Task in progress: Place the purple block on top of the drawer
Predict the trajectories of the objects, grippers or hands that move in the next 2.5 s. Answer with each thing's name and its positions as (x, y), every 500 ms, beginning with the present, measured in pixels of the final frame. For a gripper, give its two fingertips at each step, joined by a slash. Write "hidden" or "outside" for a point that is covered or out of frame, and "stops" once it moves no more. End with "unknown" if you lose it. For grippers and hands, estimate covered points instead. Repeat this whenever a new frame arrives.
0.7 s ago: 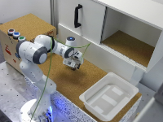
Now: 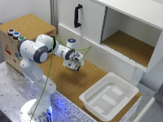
purple block: (75, 70) (73, 66) (67, 56) (58, 45) hidden hidden
gripper: (78, 67)/(73, 64) (77, 65)/(74, 64) (69, 52)/(66, 52) (55, 37)/(52, 38) (48, 29)/(45, 31) (40, 29)/(38, 30)

